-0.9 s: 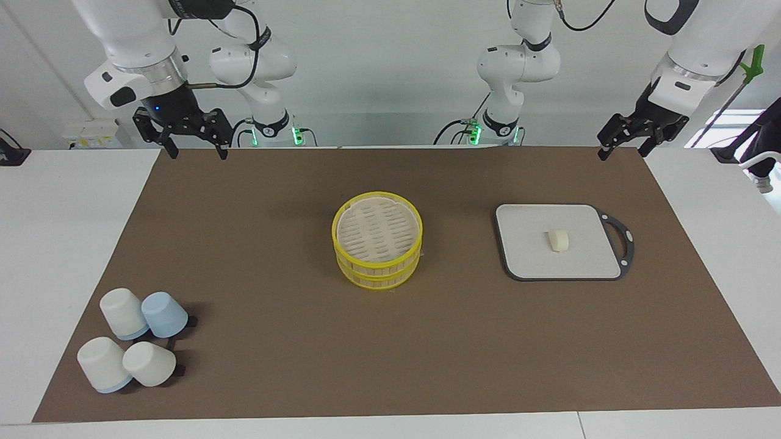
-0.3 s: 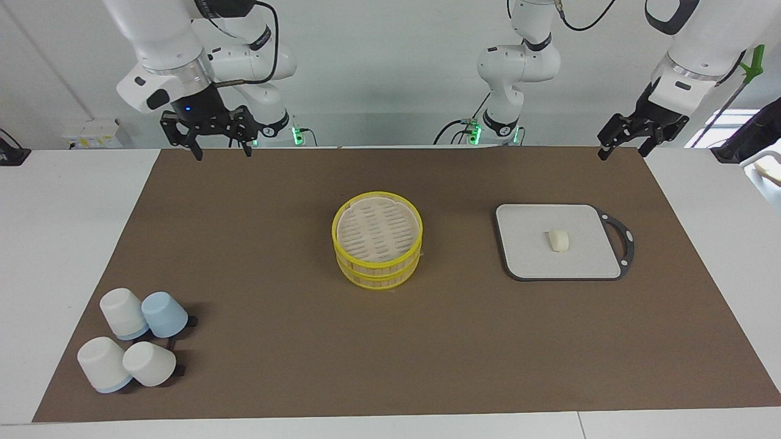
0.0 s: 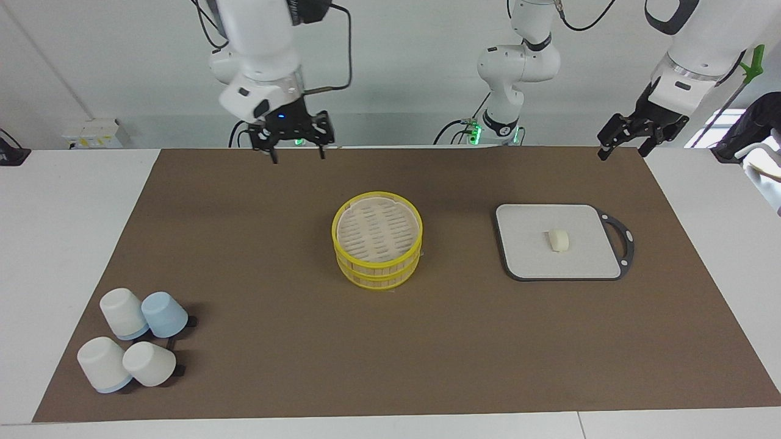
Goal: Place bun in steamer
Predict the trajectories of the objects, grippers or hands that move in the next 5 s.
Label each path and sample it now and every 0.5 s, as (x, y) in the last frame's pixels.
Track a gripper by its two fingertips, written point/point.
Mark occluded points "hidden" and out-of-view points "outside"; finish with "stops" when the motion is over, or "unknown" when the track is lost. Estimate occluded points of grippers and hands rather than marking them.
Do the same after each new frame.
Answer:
yellow-rimmed bamboo steamer lid: (377, 233) (377, 233) (377, 233) (377, 233) (371, 229) (303, 221) (227, 214) (195, 216) (197, 215) stops
small white bun: (558, 240) (558, 240) (558, 240) (558, 240) (558, 240) (561, 242) (548, 241) (484, 243) (424, 247) (388, 251) (388, 251)
robot's left gripper: (604, 157)/(642, 153) (585, 185)/(619, 182) (553, 219)/(585, 218) (538, 233)/(569, 233) (540, 235)/(569, 235) (549, 237)/(559, 238) (551, 237)/(561, 237) (461, 236)/(472, 234) (385, 243)/(396, 242) (378, 248)/(394, 248) (373, 242)/(406, 241)
robot's right gripper: (278, 161)/(321, 158) (388, 203)/(426, 201) (401, 229)/(436, 227) (407, 226)/(426, 225) (418, 226)/(421, 226) (363, 212)/(366, 211) (269, 192)/(273, 191) (253, 192)/(257, 191) stops

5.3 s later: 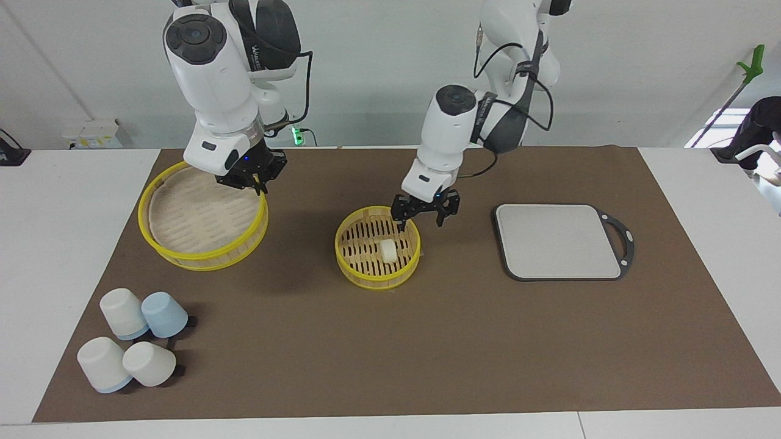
yellow-rimmed bamboo steamer lid: (203, 216) (287, 216) (366, 226) (374, 234) stops
robot's left gripper: (401, 230)/(435, 226) (522, 211)/(553, 202) (593, 186)/(626, 181) (600, 173)/(636, 171) (598, 170)/(635, 169) (594, 180)/(631, 179) (598, 175)/(636, 175) (600, 165)/(640, 165) stops
robot's right gripper: (259, 192)/(263, 191) (353, 193)/(356, 192) (414, 219)/(417, 218) (414, 227)/(417, 227) (418, 224)/(421, 223) (418, 224)/(421, 224) (407, 225)/(428, 221) (308, 208)/(348, 208) (218, 175)/(262, 174) (187, 163)/(232, 164) (185, 165)/(230, 167)

